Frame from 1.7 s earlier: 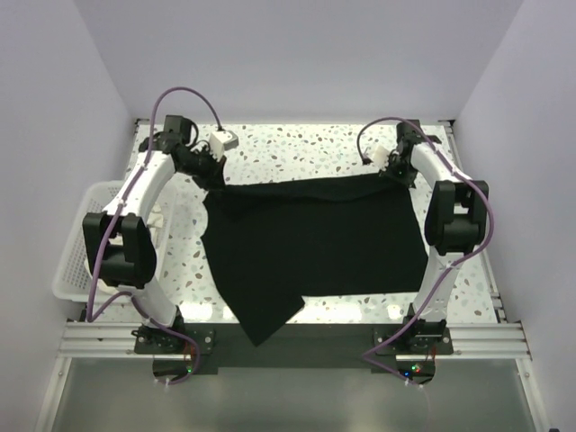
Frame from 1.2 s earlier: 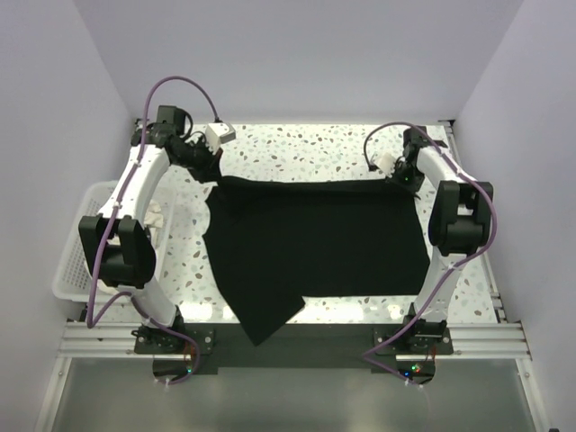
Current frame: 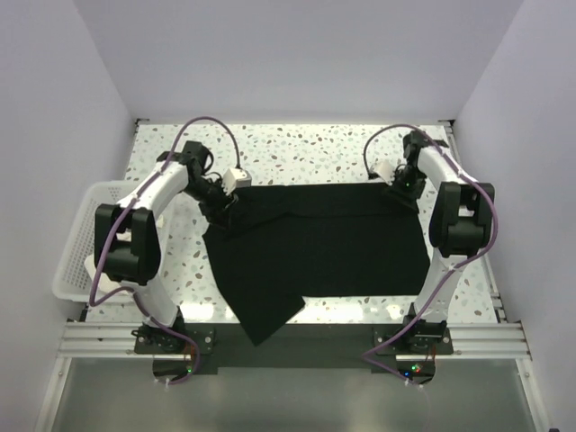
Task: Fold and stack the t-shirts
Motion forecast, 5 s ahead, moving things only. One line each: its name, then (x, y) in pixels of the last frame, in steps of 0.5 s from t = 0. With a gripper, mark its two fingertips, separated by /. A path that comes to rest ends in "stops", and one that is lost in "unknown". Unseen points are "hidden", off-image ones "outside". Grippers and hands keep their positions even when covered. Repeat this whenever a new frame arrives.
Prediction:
robot's left gripper: (226, 218)/(230, 226) (245, 197)/(252, 203) (260, 209)/(264, 212) (280, 235)/(283, 242) (223, 212)/(229, 216) (220, 242)/(229, 243) (231, 239)/(239, 240) (238, 241)/(240, 242) (238, 244)/(238, 244) (244, 248)/(244, 248) (241, 250)/(247, 252)
robot's right gripper: (406, 212)/(411, 200) (391, 195)/(398, 188) (379, 188)/(386, 181) (369, 194)/(376, 187) (316, 213)/(320, 204) (292, 227)/(300, 218) (286, 232)/(296, 226) (290, 234)/(291, 234) (292, 234)/(292, 234) (298, 232)/(298, 232) (303, 240)/(304, 239)

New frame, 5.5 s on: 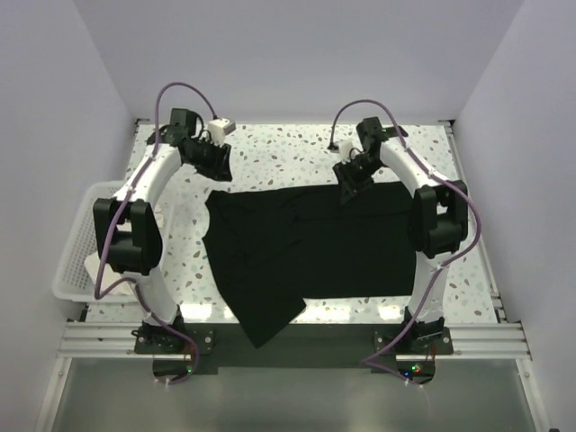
black t-shirt: (311, 248) (311, 248) (310, 239) (309, 228) (309, 221) stops
robot's left gripper: (225, 176)/(232, 180) (217, 190)/(223, 192) (220, 171)/(224, 172) (212, 153)/(230, 161) (227, 211)/(235, 231) (230, 234)/(235, 254) (230, 236)/(236, 255) (234, 258)/(237, 276) (238, 260)/(240, 276) (235, 273)/(235, 273) (228, 245)/(228, 246)
robot's right gripper: (341, 204)/(347, 201) (373, 196)/(379, 192) (387, 182)/(392, 180) (371, 168)/(393, 154) (402, 254)/(410, 236) (420, 268)/(422, 260) (414, 276)/(416, 267) (417, 269)/(417, 269) (416, 269)/(416, 269) (416, 272)/(416, 272) (419, 251)/(419, 251)

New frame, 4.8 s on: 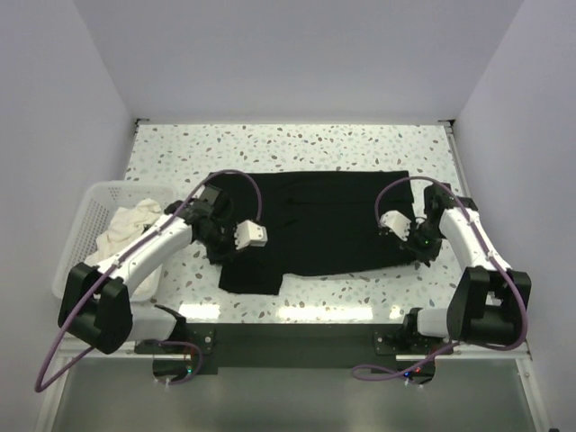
black t-shirt: (310, 227) (308, 211) (309, 205) stops
robot's left gripper: (231, 261)/(231, 262) (230, 226)/(230, 226) (232, 197)/(232, 197) (231, 191)/(231, 191) (232, 189)/(232, 190) (232, 186)/(233, 189) (210, 189)/(218, 197) (208, 208)/(219, 213) (208, 209)/(219, 215) (209, 208)/(218, 213) (208, 212)/(215, 216)
robot's right gripper: (420, 260)/(420, 260) (420, 227)/(420, 227) (413, 217)/(413, 217) (409, 206)/(409, 206) (409, 207)/(409, 207) (408, 213)/(412, 205) (413, 212)/(425, 207) (407, 228)/(420, 227) (412, 230)/(412, 230) stops

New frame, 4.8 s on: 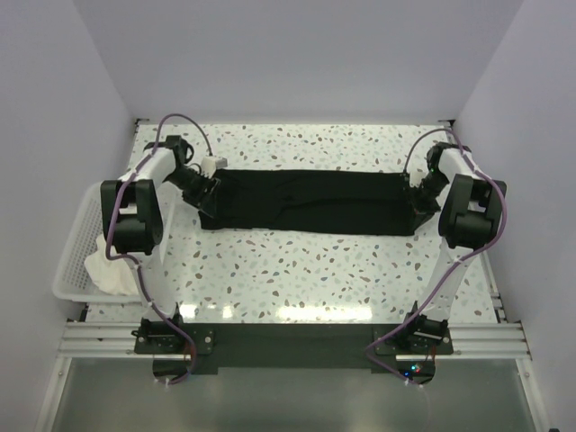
black t-shirt: (308, 201) (308, 201) (308, 201) (309, 205) (310, 212) stops
robot's left gripper: (208, 212)/(216, 216) (211, 215)/(213, 216) (212, 216)/(212, 216) (208, 215)/(208, 215) (206, 227)/(206, 227) (205, 213)/(213, 217) (219, 224)/(229, 227) (229, 226)/(230, 226) (243, 191)/(244, 191) (229, 171)/(233, 172) (252, 205)/(255, 207)
robot's right gripper: (412, 230)/(412, 230) (412, 230)/(412, 230) (413, 229)/(413, 229) (416, 235)/(417, 235) (418, 253)/(418, 253) (416, 238)/(427, 234) (398, 231)/(403, 229) (398, 232)/(403, 231) (403, 237)/(407, 236) stops

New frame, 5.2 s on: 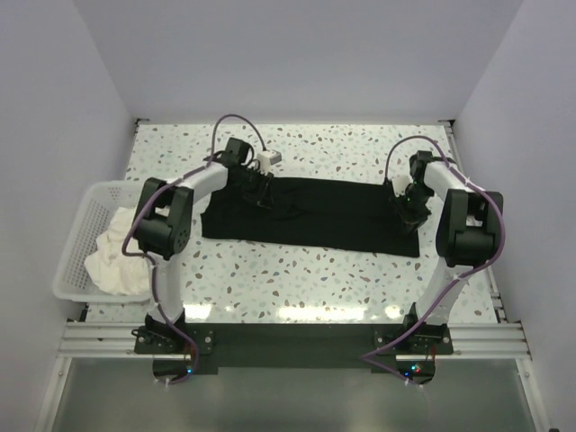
black t-shirt: (311, 214) (319, 207) (324, 203) (324, 205) (325, 212) (329, 215) (328, 217) (314, 215) (303, 206) stops
robot's left gripper: (270, 204)/(273, 206) (288, 179)/(290, 181) (265, 157)/(273, 161) (251, 184)/(256, 186) (268, 161)/(275, 165) (267, 121)/(279, 128) (266, 169)/(275, 173) (273, 191)/(281, 195) (276, 171)/(285, 176) (252, 138)/(271, 156) (248, 204)/(256, 236)
robot's right gripper: (404, 235)/(408, 234) (393, 256)/(396, 254) (390, 227)/(393, 225) (382, 242)/(383, 239) (343, 259)/(344, 256) (374, 246)/(375, 244) (366, 260)/(366, 258) (318, 276)/(319, 273) (327, 253)/(328, 249) (328, 234)/(334, 212) (320, 253)/(318, 219)

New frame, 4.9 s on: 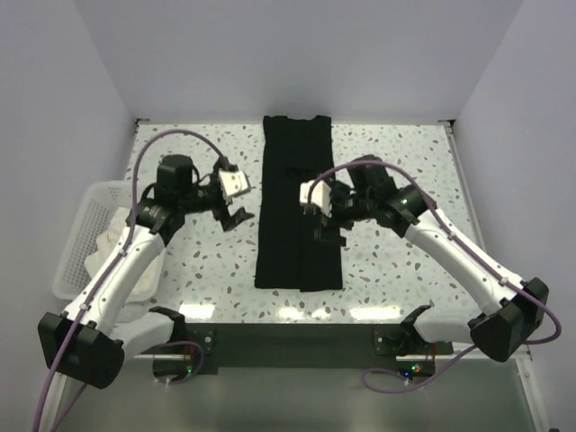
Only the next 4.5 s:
black t-shirt: (299, 204) (299, 204) (299, 204) (299, 207) (299, 212) (298, 196) (296, 186) (294, 180) stops
robot's left gripper: (243, 182)/(255, 215) (265, 268)/(261, 289) (265, 272)/(261, 289) (265, 281)/(265, 283) (261, 285)/(261, 287) (263, 226)/(263, 227) (266, 187)/(266, 188) (262, 175)/(262, 177) (244, 145)/(249, 163) (250, 196)/(252, 206)
robot's right gripper: (317, 238)/(318, 202) (333, 290)/(329, 275) (334, 292)/(330, 279) (328, 284)/(328, 284) (333, 295)/(333, 295) (328, 238)/(328, 238) (323, 201)/(323, 200) (318, 192)/(318, 191) (321, 191)/(324, 179) (305, 222)/(307, 216)

